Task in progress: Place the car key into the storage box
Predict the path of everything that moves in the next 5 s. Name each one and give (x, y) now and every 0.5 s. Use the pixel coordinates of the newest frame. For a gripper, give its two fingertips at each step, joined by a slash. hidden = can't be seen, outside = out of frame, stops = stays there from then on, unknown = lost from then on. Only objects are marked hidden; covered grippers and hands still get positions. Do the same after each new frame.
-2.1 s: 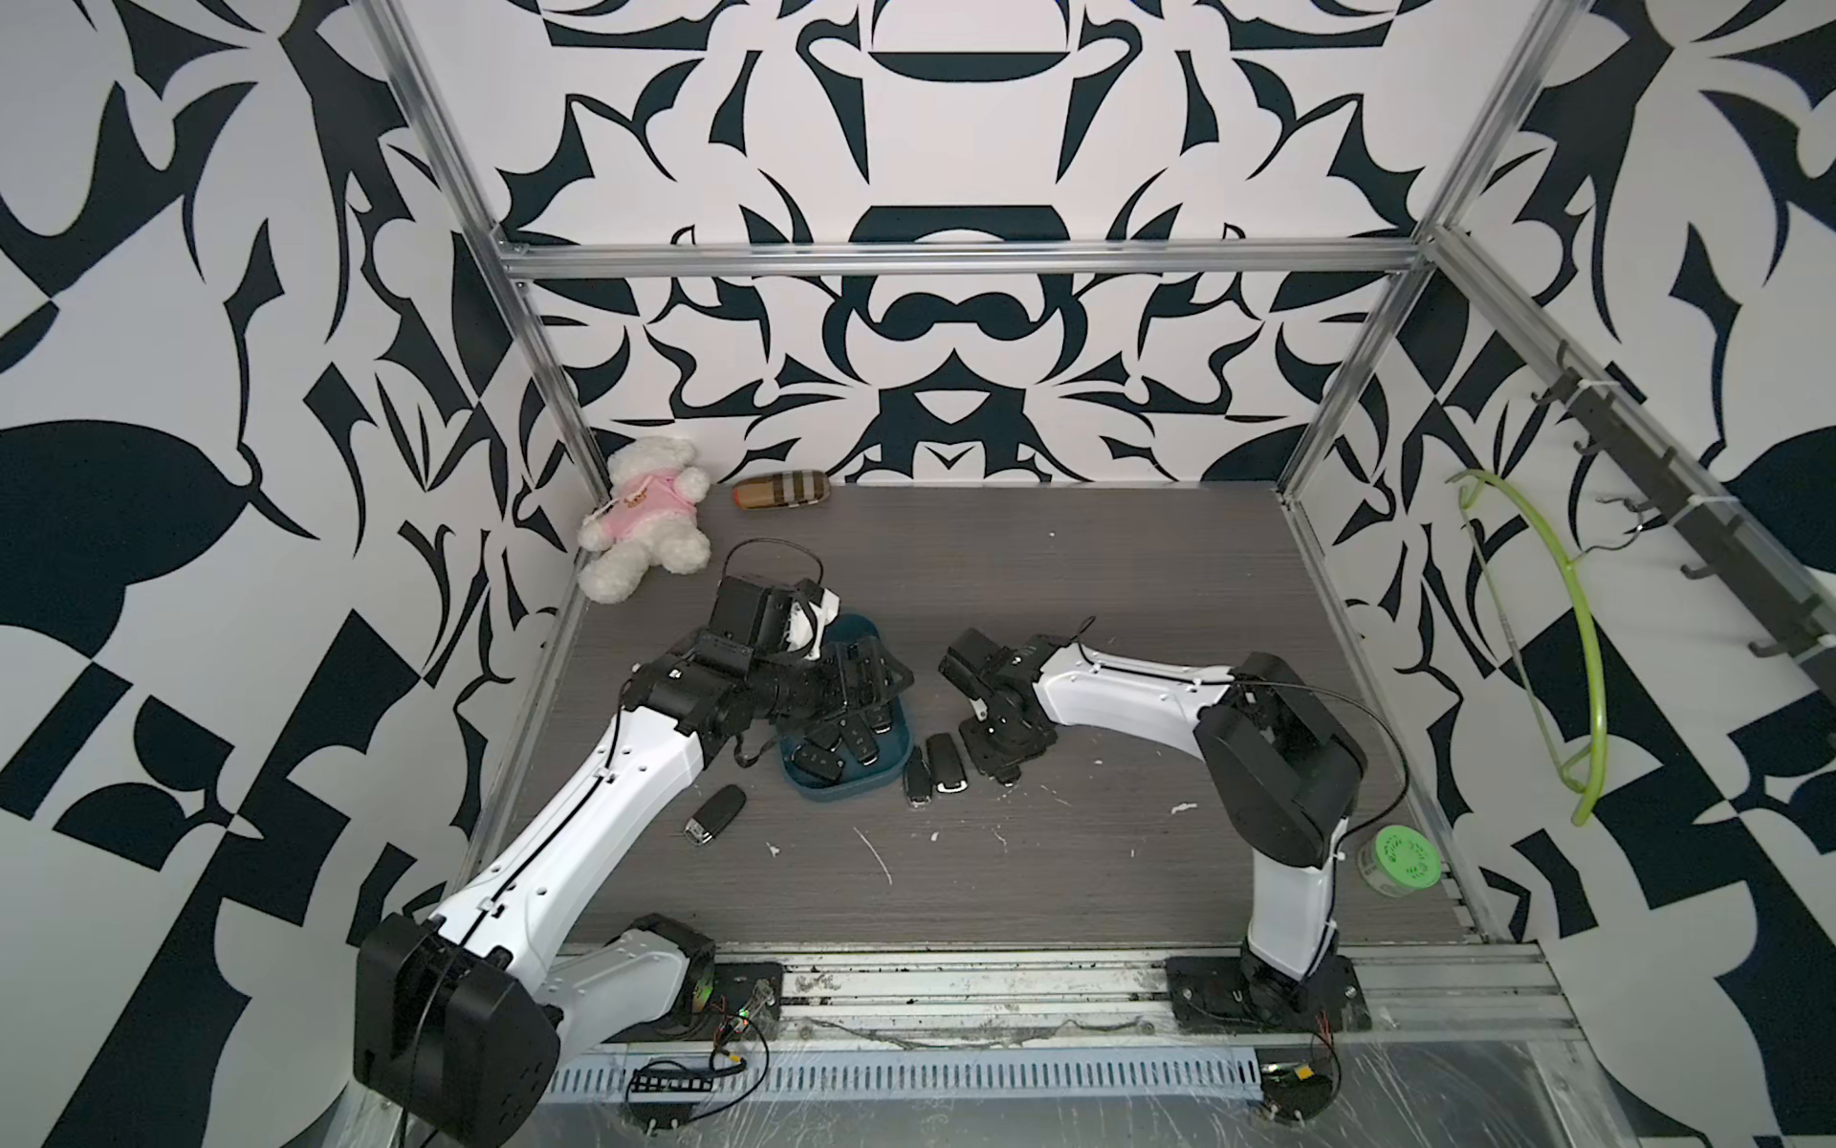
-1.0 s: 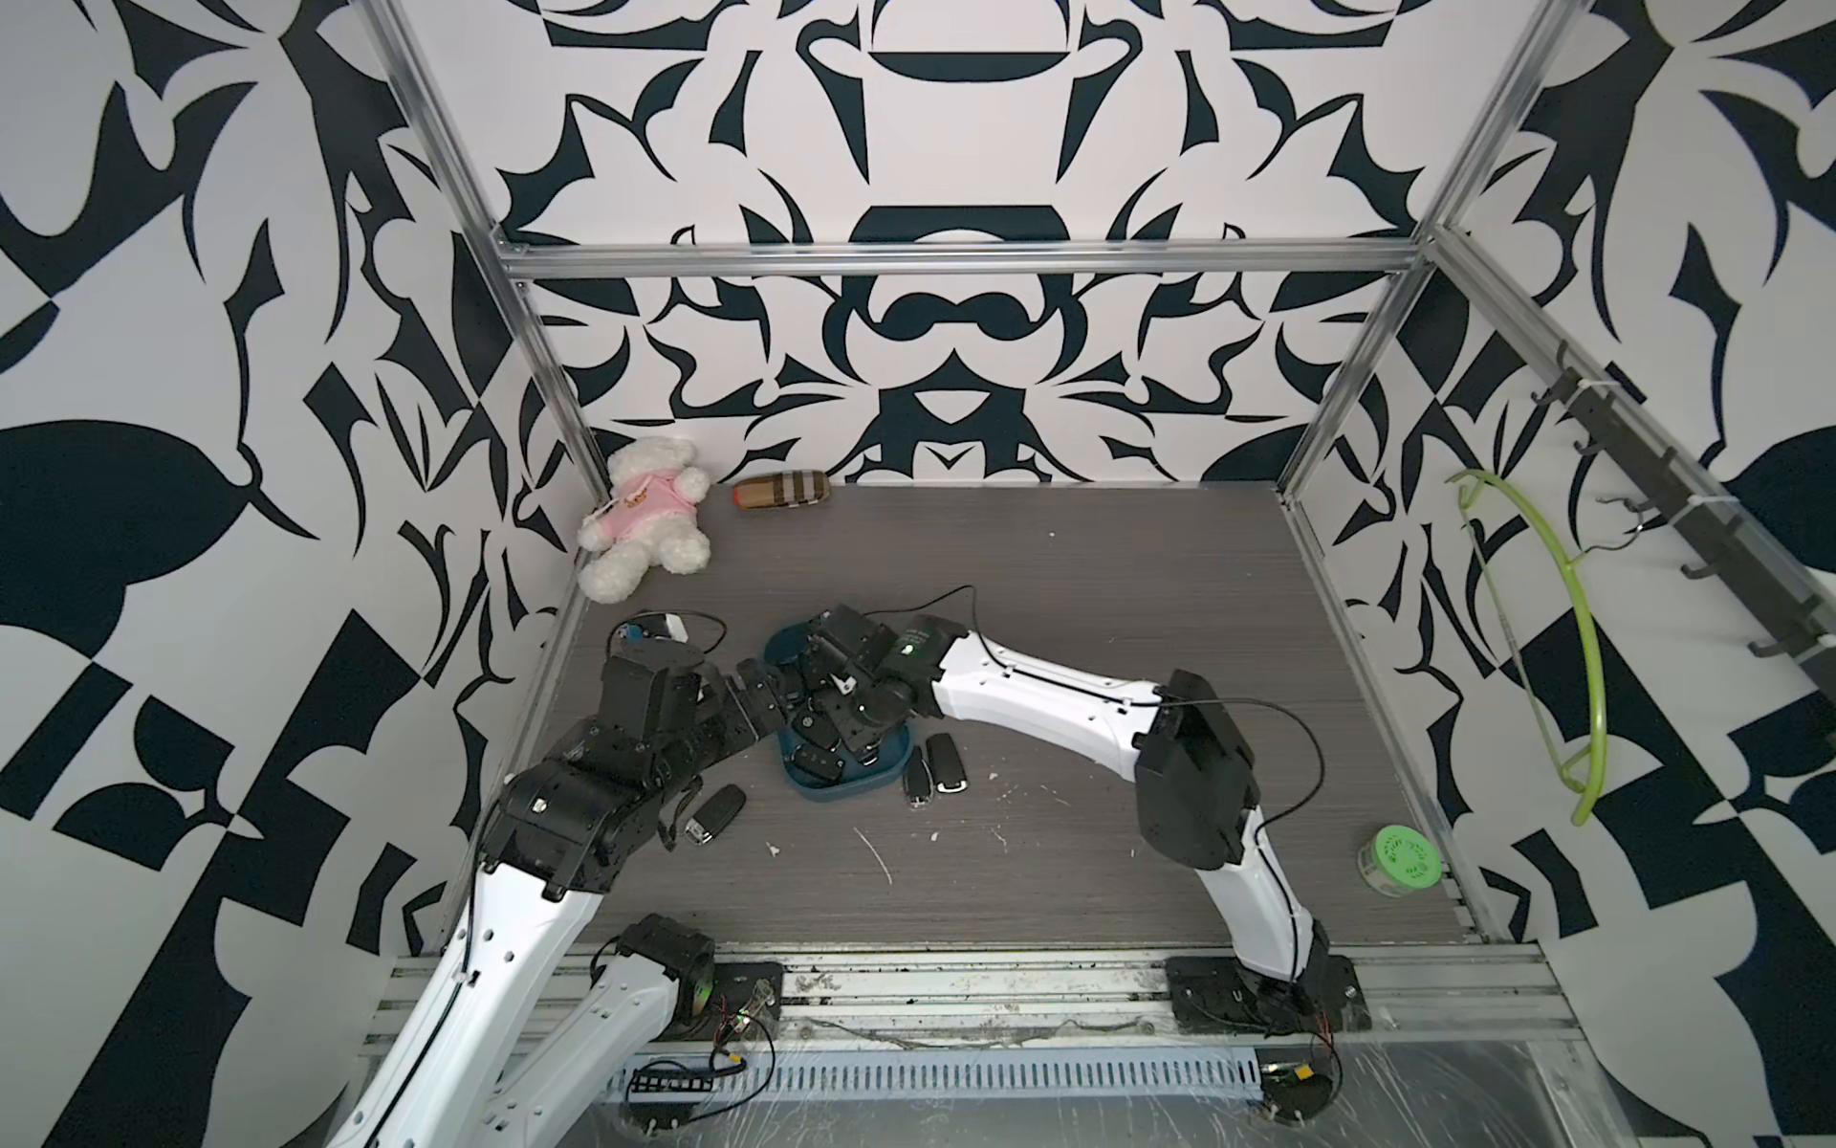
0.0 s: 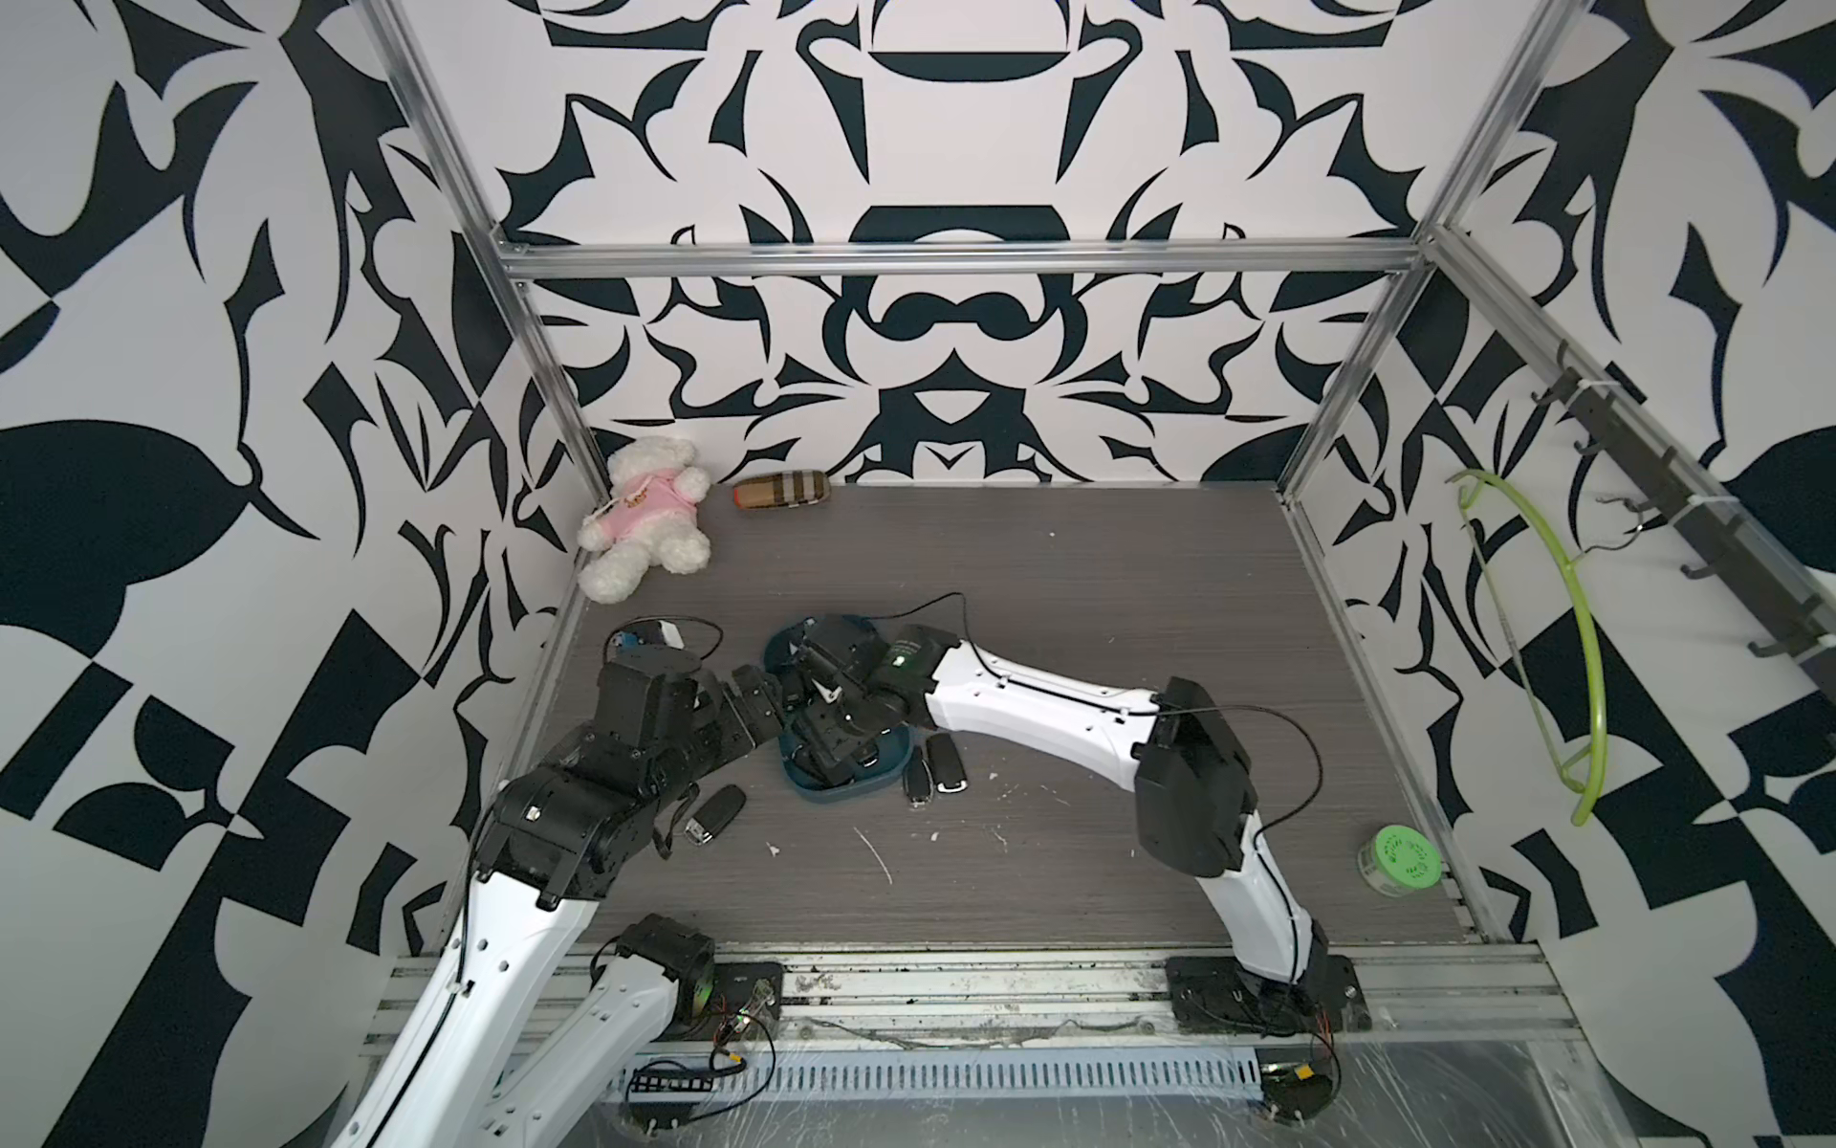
silver-trimmed black car key: (944, 761) (944, 761) (944, 761) (944, 761) (944, 761) (950, 758) (953, 755) (944, 714) (890, 691) (858, 727) (853, 746)
left gripper: (775, 674)/(789, 715) (809, 679)/(813, 719) (828, 677)/(828, 717) (832, 674)/(832, 715) (832, 674)/(832, 715) (832, 674)/(832, 715) (829, 674)/(829, 715) (808, 668)/(814, 708) (778, 657)/(798, 702) (770, 662)/(791, 706) (787, 673)/(802, 714)
right gripper: (806, 743)/(855, 738) (886, 760)/(933, 754) (921, 787)/(969, 778) (925, 804)/(973, 789) (929, 795)/(967, 784) (932, 769)/(967, 763) (935, 766)/(970, 758) (927, 723)/(961, 715) (873, 700)/(907, 689) (837, 734)/(873, 722) (835, 737)/(875, 726)

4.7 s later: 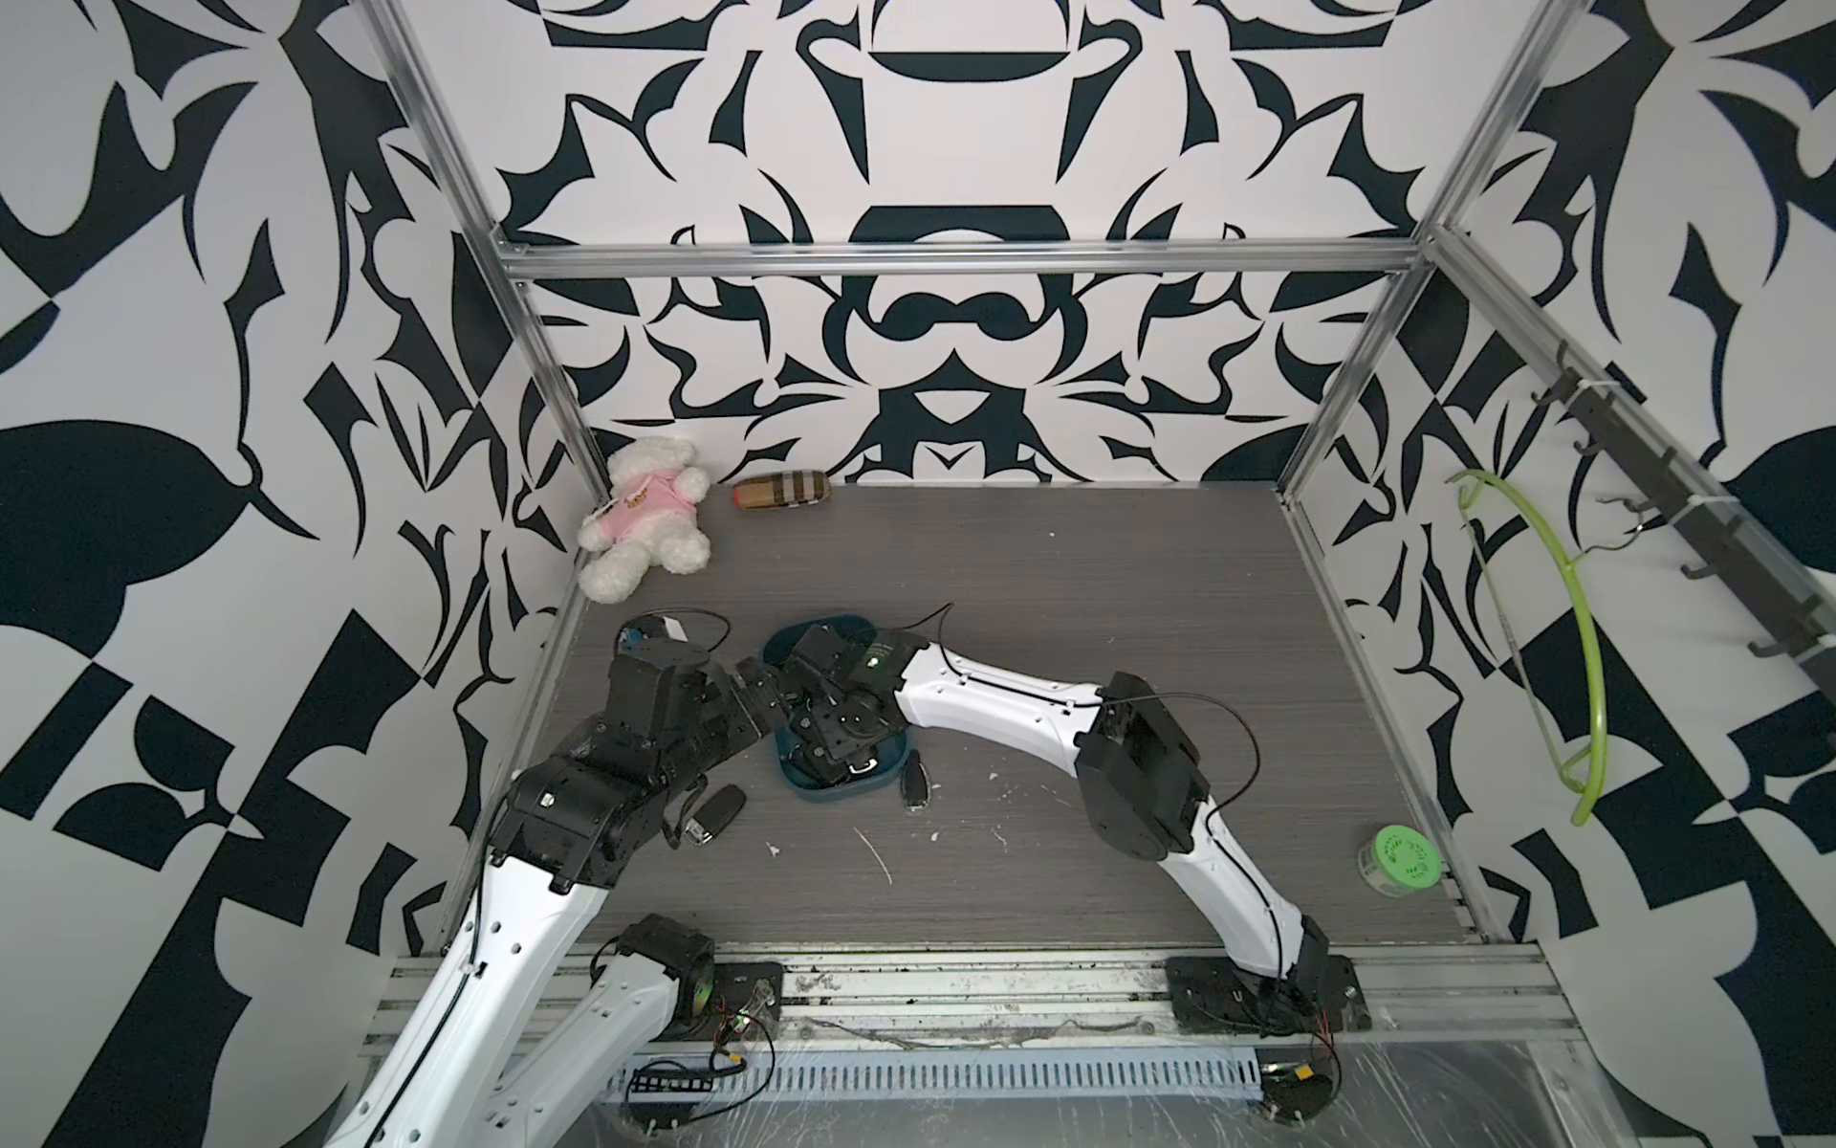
slim black car key: (915, 778) (915, 778) (915, 778) (915, 778) (915, 778) (915, 778) hidden hidden (929, 781) (914, 719) (870, 705)
left gripper: (769, 666)/(789, 709) (799, 678)/(810, 718) (826, 686)/(832, 726) (824, 702)/(831, 743) (815, 712)/(824, 755) (807, 726)/(818, 769) (809, 726)/(821, 769) (812, 726)/(821, 769) (815, 715)/(826, 758) (784, 707)/(799, 750) (773, 695)/(791, 740)
right gripper: (826, 752)/(863, 740) (843, 731)/(883, 721) (875, 766)/(915, 775) (876, 782)/(919, 793) (890, 794)/(933, 797) (892, 812)/(934, 806) (892, 812)/(929, 804) (901, 812)/(932, 804) (915, 792)/(947, 786) (900, 722)/(931, 722) (853, 709)/(885, 706)

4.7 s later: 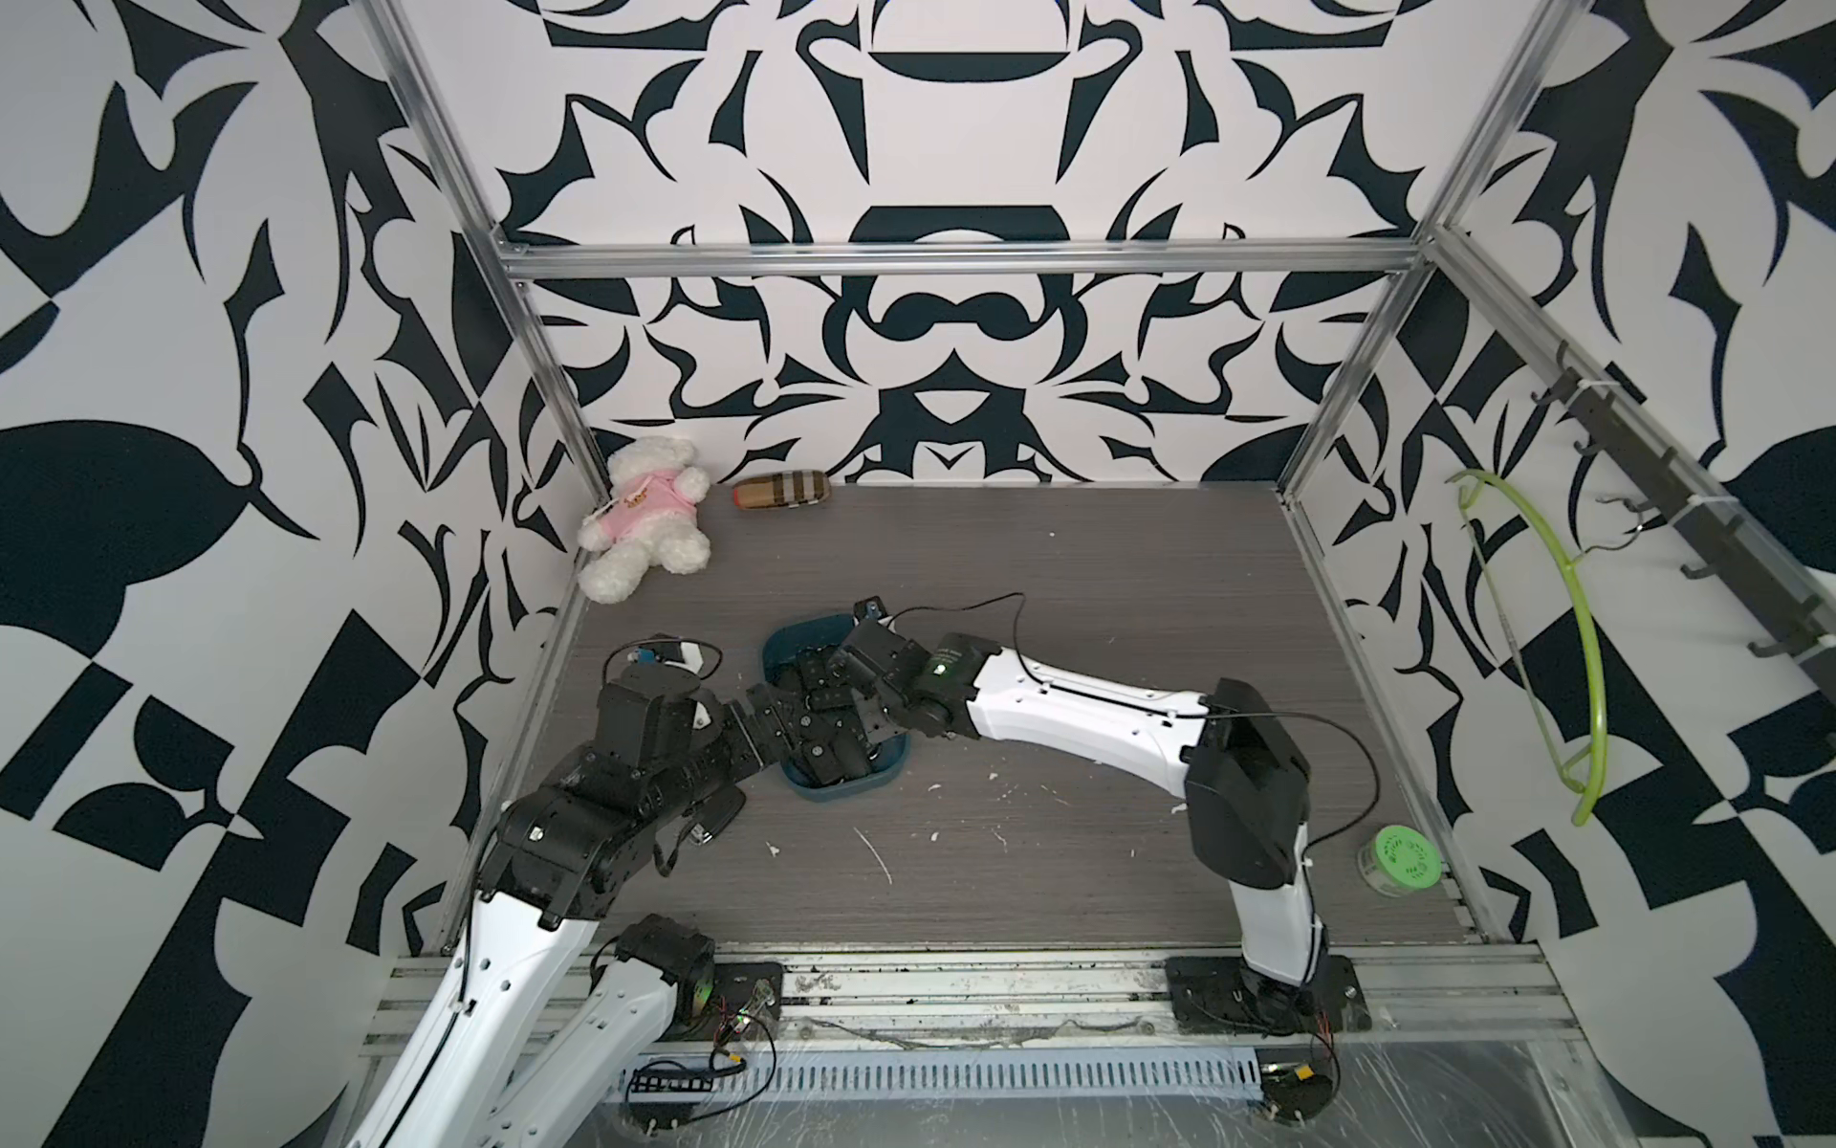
silver-tipped black car key: (714, 812) (714, 812) (714, 812) (714, 812) (714, 812) (717, 822) (717, 826) (717, 827) (715, 822) (730, 736) (796, 689)
left gripper: (772, 695)/(792, 740) (773, 696)/(790, 739) (775, 697)/(789, 738) (743, 732)/(717, 772) (723, 712)/(666, 821) (736, 755)/(681, 866) (755, 773)/(685, 860) (750, 792)/(691, 856) (742, 797)/(691, 851) (756, 720)/(705, 769) (820, 677)/(773, 708)
right gripper: (858, 715)/(889, 712) (849, 706)/(882, 702) (841, 697)/(875, 692) (855, 683)/(875, 712) (866, 674)/(886, 717) (866, 669)/(886, 715) (871, 671)/(889, 717) (872, 672)/(889, 717) (872, 672)/(889, 717) (888, 662)/(903, 711) (892, 662)/(907, 713)

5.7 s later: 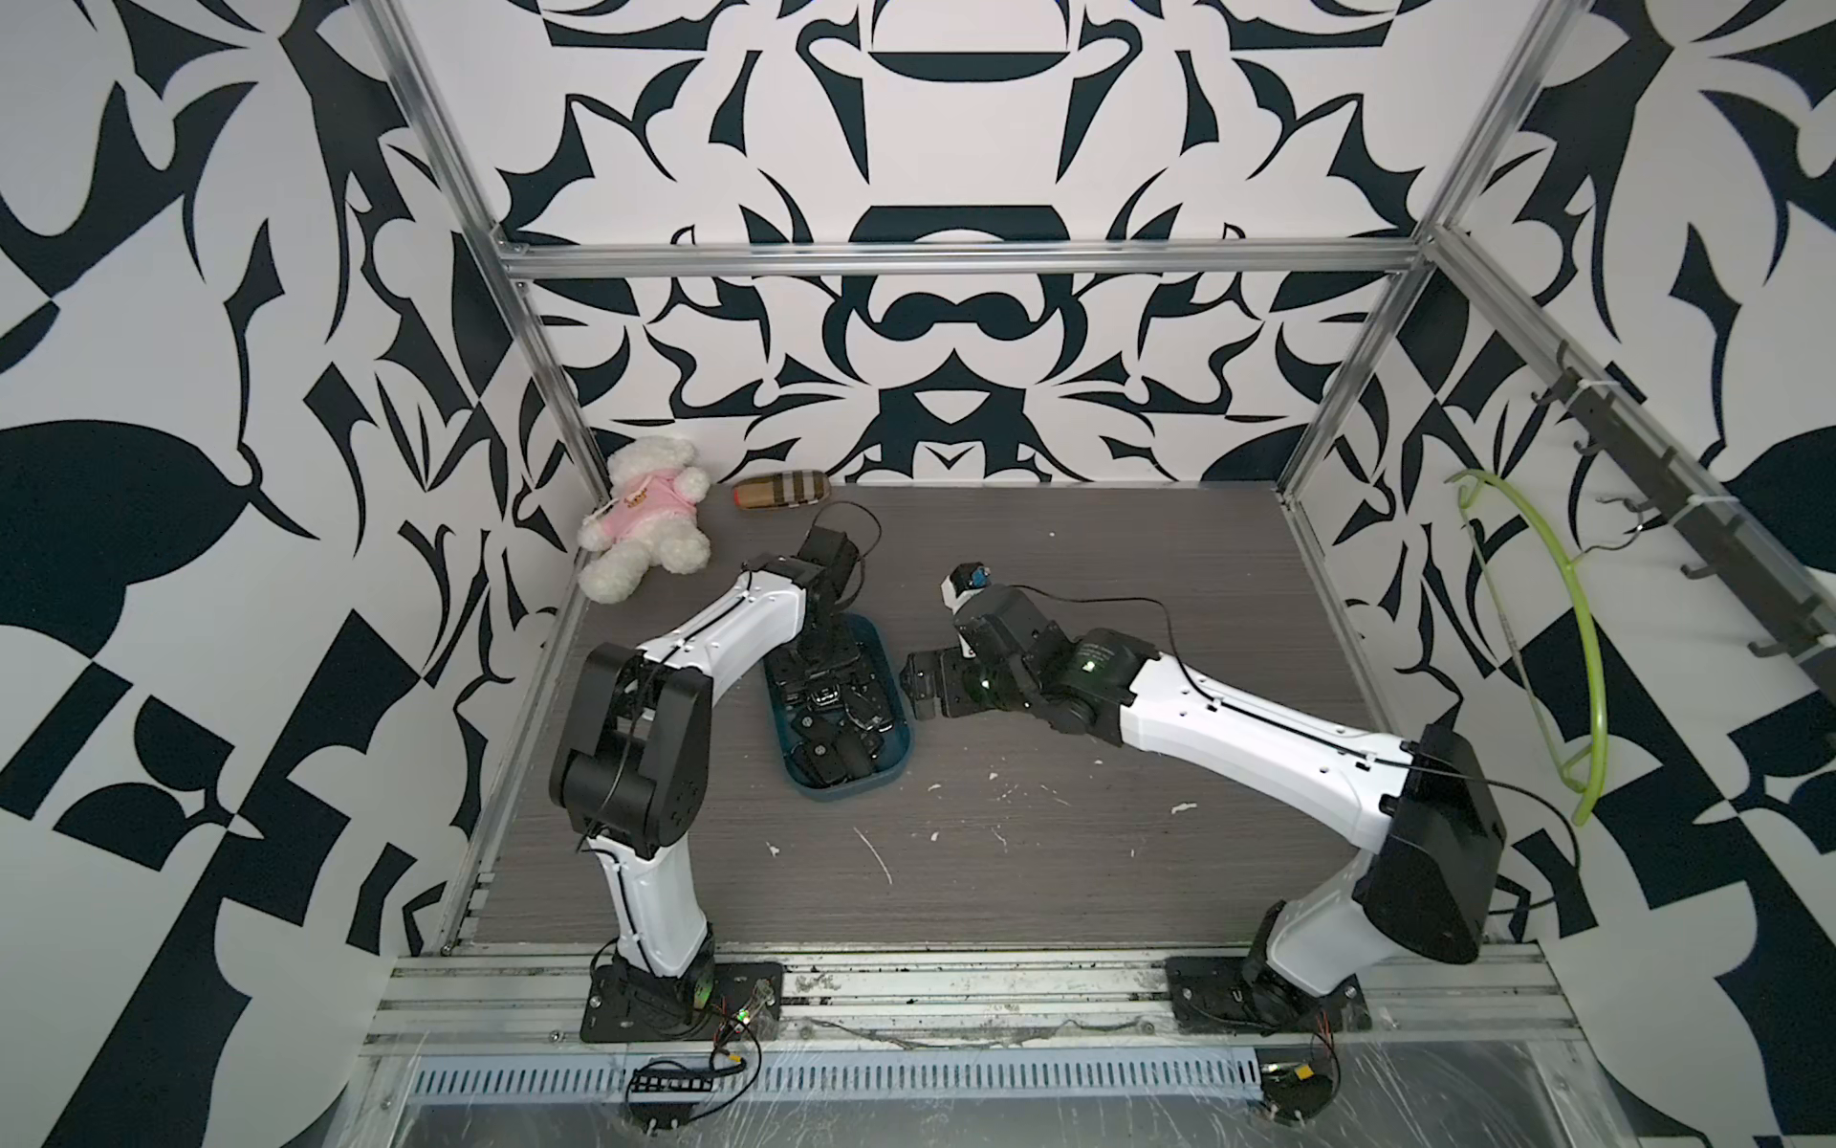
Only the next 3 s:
left gripper: (846, 680)/(800, 700) (855, 674)/(792, 700) (850, 612)/(794, 638) (762, 614)/(725, 642) (731, 666)/(709, 690) (760, 668)/(752, 706) (760, 661)/(754, 701)
right gripper: (904, 663)/(915, 717) (904, 663)/(915, 717) (959, 637)/(965, 689) (1064, 613)/(1073, 661) (1146, 660)/(1154, 706) stops

